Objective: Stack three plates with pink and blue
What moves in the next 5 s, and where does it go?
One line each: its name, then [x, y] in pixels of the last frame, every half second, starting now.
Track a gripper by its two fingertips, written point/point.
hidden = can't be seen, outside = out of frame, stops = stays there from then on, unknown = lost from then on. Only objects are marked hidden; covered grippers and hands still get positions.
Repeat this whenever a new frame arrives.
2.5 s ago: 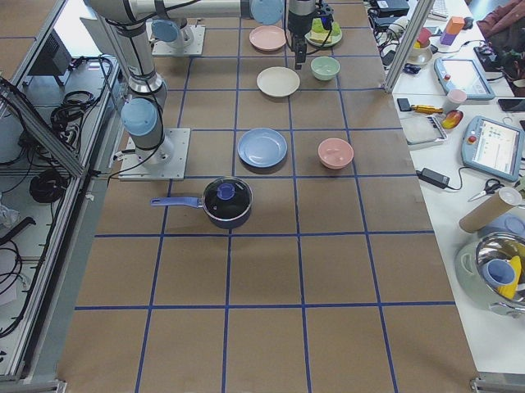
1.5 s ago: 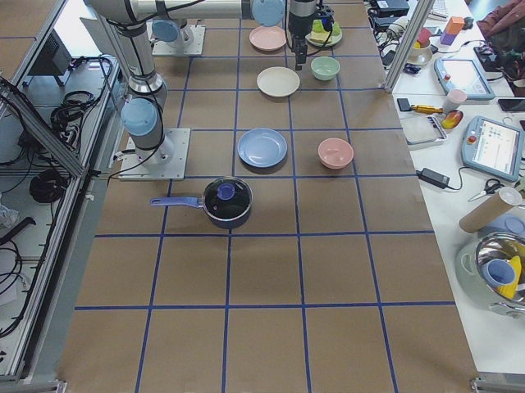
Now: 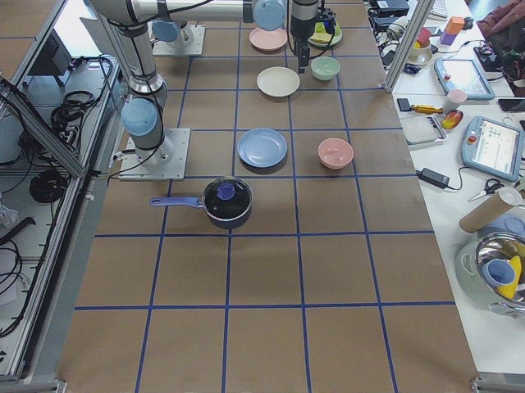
pink plate: [268, 38] [268, 38] [268, 38] [268, 38] [268, 38] [268, 38] [268, 38] [268, 38] [270, 38] [273, 38] [278, 48]
robot's left gripper: outside outside outside outside outside [279, 8]/[282, 19] [272, 33]/[274, 45] [270, 39]/[271, 49] [271, 46]/[271, 47] [274, 45]/[274, 46] [281, 50]/[281, 50]
robot's right gripper: [297, 55]/[301, 72] [299, 66]/[304, 84] [297, 92]/[302, 111] [289, 121]/[294, 140] [276, 140]/[279, 156] [269, 148]/[272, 161] [266, 156]/[269, 167] [266, 162]/[268, 170] [265, 165]/[266, 170] [266, 166]/[266, 167] [270, 166]/[270, 166]

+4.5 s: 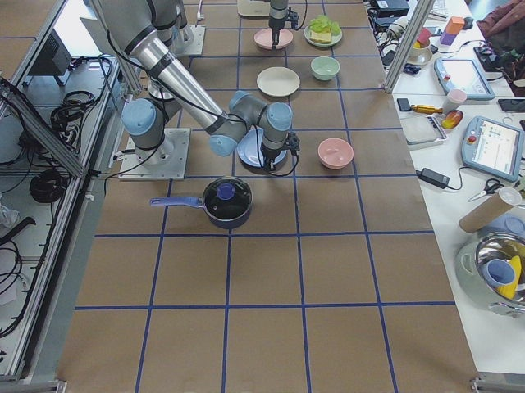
blue plate: [262, 148] [266, 146] [269, 143] [271, 140] [273, 136] [275, 127] [278, 115] [281, 103] [283, 91] [284, 80] [285, 73]
pink plate: [273, 38] [279, 49] [284, 60] [286, 68] [283, 74] [281, 77] [280, 79] stops
robot's left gripper: [274, 45]/[275, 46] [281, 50]/[281, 51] [290, 66]/[290, 66] [287, 79]/[287, 79] [282, 85]/[282, 86] [284, 74]/[284, 84] [293, 30]/[294, 43] outside outside stops
robot's right gripper: [266, 166]/[266, 167] [271, 165]/[271, 166] [275, 161]/[275, 162] [276, 158]/[276, 159] [277, 153]/[277, 154] [279, 149]/[279, 150] [283, 144]/[283, 145] [284, 125]/[285, 125] [283, 104]/[283, 105] [283, 92]/[283, 93] [282, 84]/[282, 85]

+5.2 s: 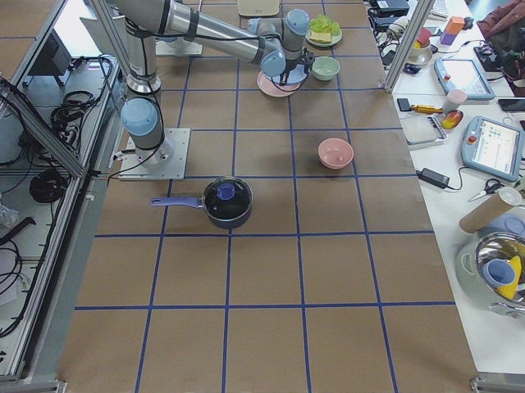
blue plate: [286, 70] [285, 71] [284, 71] [284, 72] [283, 73] [282, 74] [281, 76] stops
robot's right gripper: [282, 82]/[282, 83] [281, 81]/[281, 81] [280, 82]/[280, 82] [280, 84]/[280, 84] [279, 85]/[279, 86] [279, 86]/[279, 86] [278, 87]/[278, 88] [278, 87]/[278, 89] [282, 80]/[279, 91] [291, 70]/[288, 87] [300, 66]/[300, 82]

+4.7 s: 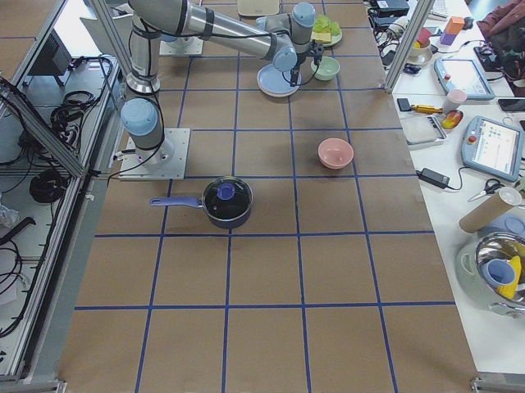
robot's right gripper: [295, 68]/[293, 85] [302, 66]/[302, 82] [298, 68]/[300, 84] [288, 61]/[289, 78] [285, 50]/[287, 67] [282, 47]/[284, 64] stops

